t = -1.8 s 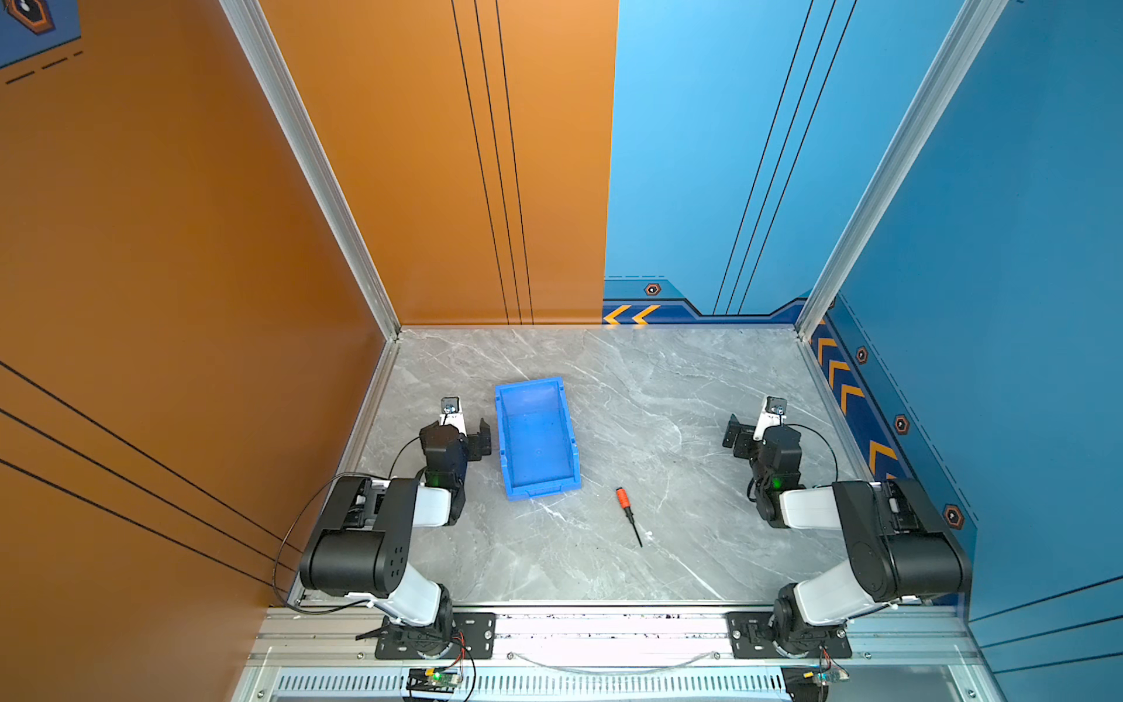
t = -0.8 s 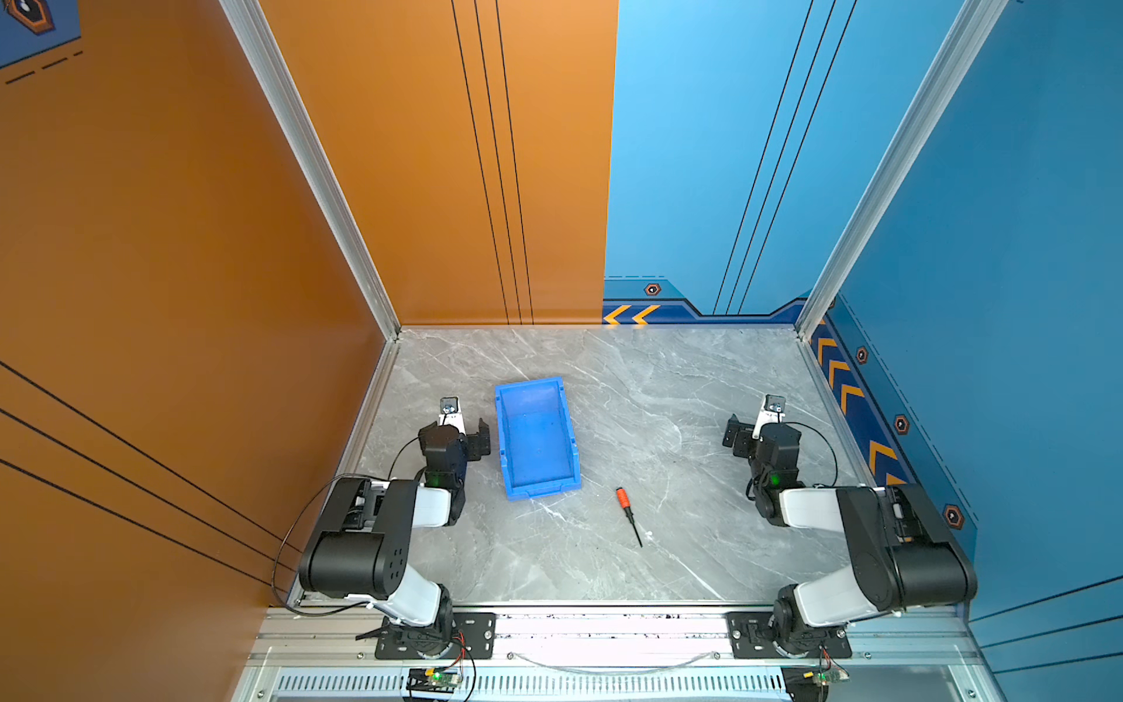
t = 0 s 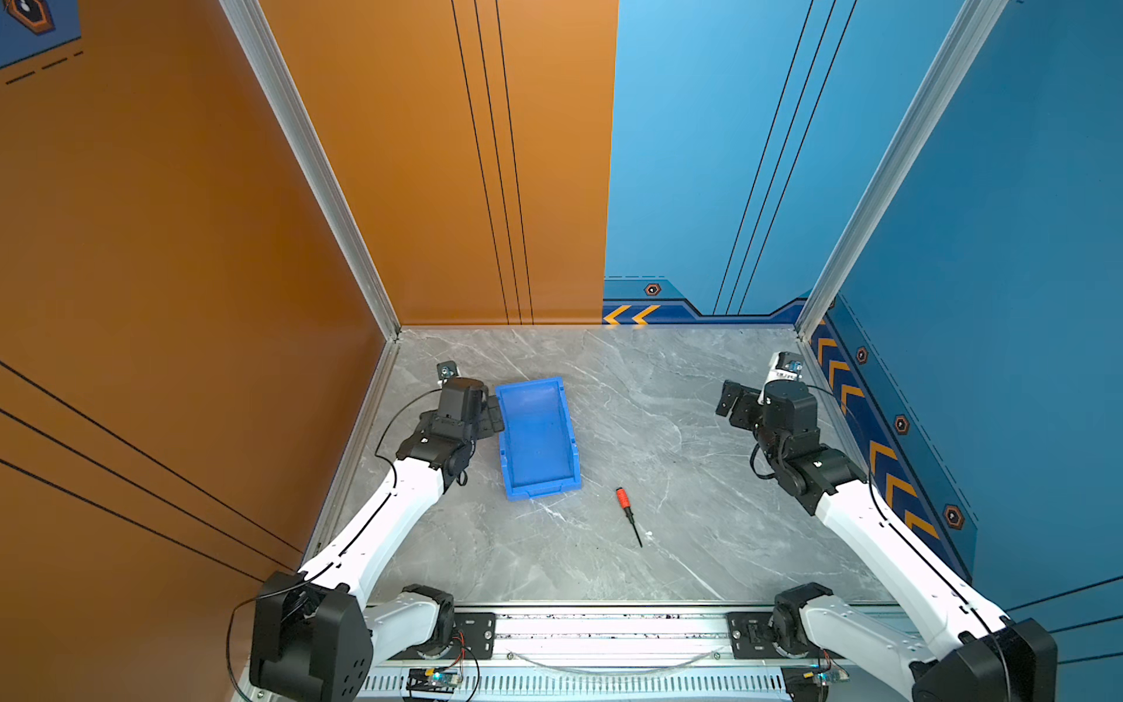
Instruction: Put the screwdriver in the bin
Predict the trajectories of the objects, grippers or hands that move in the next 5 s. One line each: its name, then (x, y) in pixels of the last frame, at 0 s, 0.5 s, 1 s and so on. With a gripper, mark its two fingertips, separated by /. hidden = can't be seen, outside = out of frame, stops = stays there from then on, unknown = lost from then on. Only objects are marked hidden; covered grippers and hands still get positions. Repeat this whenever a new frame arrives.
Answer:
red-handled screwdriver: (628, 514) (628, 514) (628, 514) (628, 514) (628, 514) (626, 515) (626, 510) (607, 464) (553, 439) (543, 441) (544, 441)
left gripper: (454, 412)/(500, 409) (534, 451)/(580, 451) (602, 486)/(647, 487) (608, 499)/(646, 497) (610, 505)/(639, 500) (613, 505)/(635, 502) (617, 498)/(634, 498) (598, 452)/(616, 452) (544, 427)/(562, 427) (534, 429)/(552, 429) (535, 430)/(553, 429)
right gripper: (725, 388)/(769, 395) (716, 431)/(762, 436) (711, 467)/(760, 470) (720, 470)/(769, 473) (723, 469)/(772, 474) (726, 467)/(776, 473) (728, 466)/(777, 472) (710, 465)/(757, 469) (668, 461)/(715, 455) (654, 453)/(700, 443) (653, 448)/(698, 439)

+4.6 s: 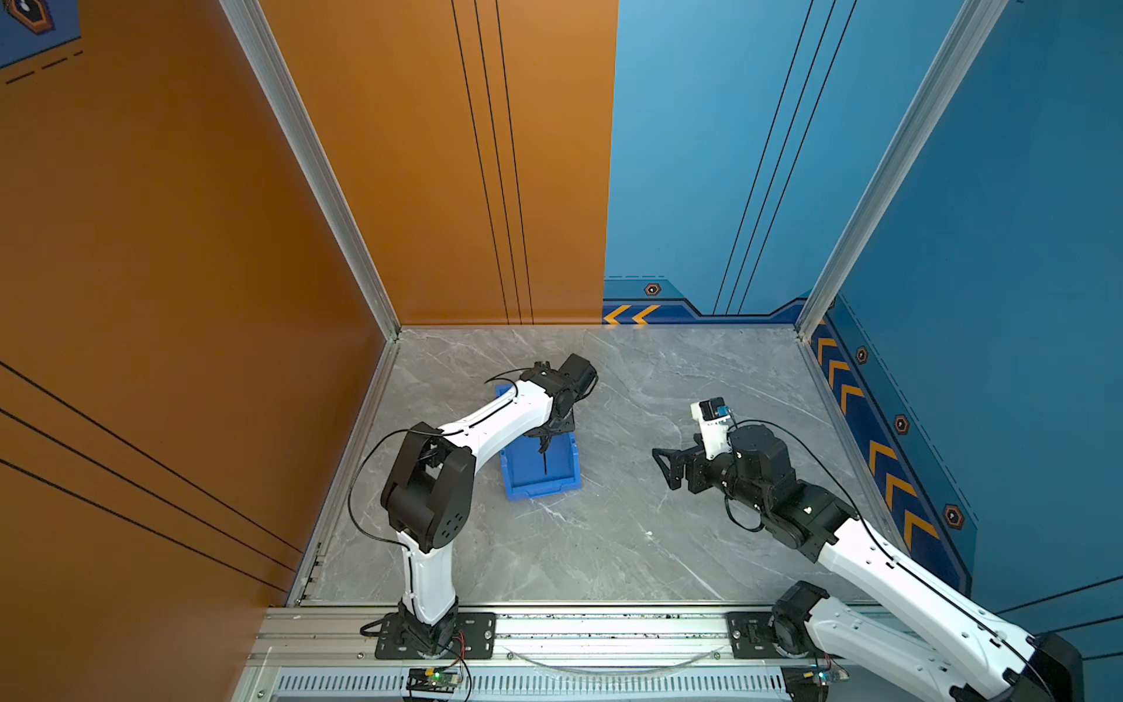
left gripper: (535, 430)/(553, 430) (535, 430)/(553, 428) (539, 430)/(556, 428) (530, 433)/(547, 432) (518, 437)/(535, 435) (518, 439)/(538, 438) (518, 440)/(540, 440) (519, 435)/(553, 436) (491, 442)/(535, 442) (430, 462)/(475, 460) (409, 456)/(455, 455)
right gripper: (653, 451)/(698, 441) (653, 448)/(698, 439) (654, 448)/(698, 439) (653, 446)/(698, 435) (651, 444)/(697, 433) (653, 442)/(700, 432) (656, 441)/(703, 430) (672, 442)/(721, 433) (698, 437)/(747, 436) (737, 433)/(781, 446) (742, 447)/(783, 458)

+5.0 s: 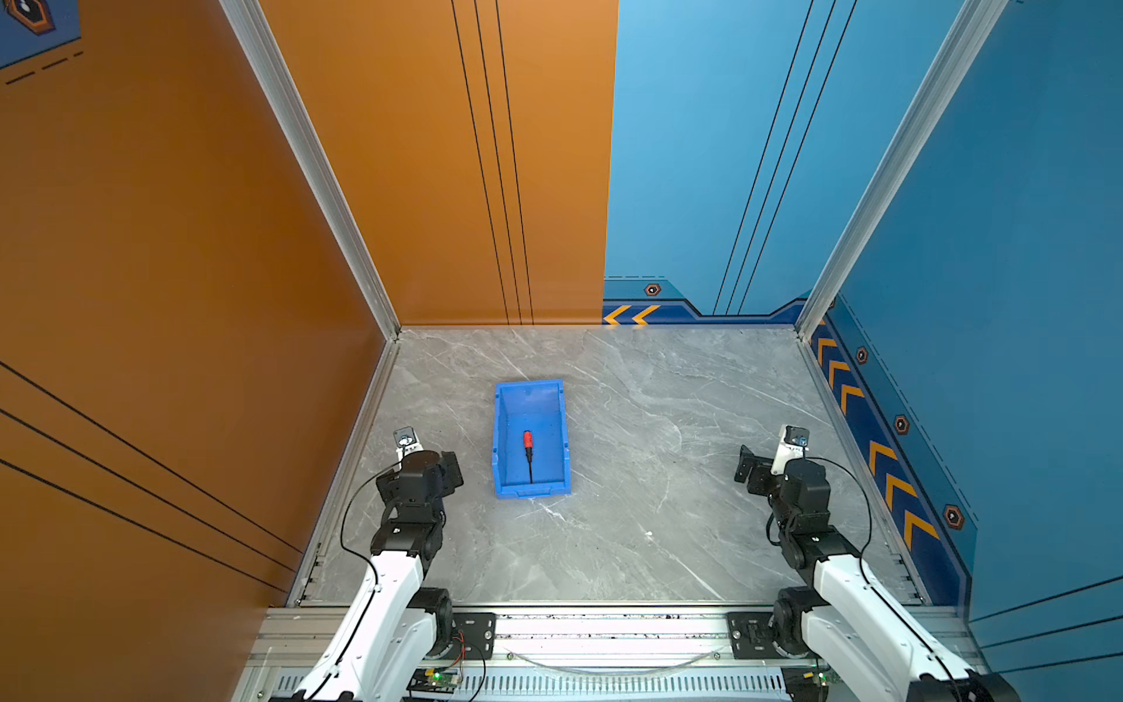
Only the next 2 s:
left gripper: (409, 456)/(454, 455) (423, 448)/(469, 446) (428, 436)/(474, 433) (432, 426)/(477, 423) (432, 423)/(477, 419)
right gripper: (742, 448)/(783, 458) (732, 430)/(772, 437) (730, 419)/(771, 425) stops

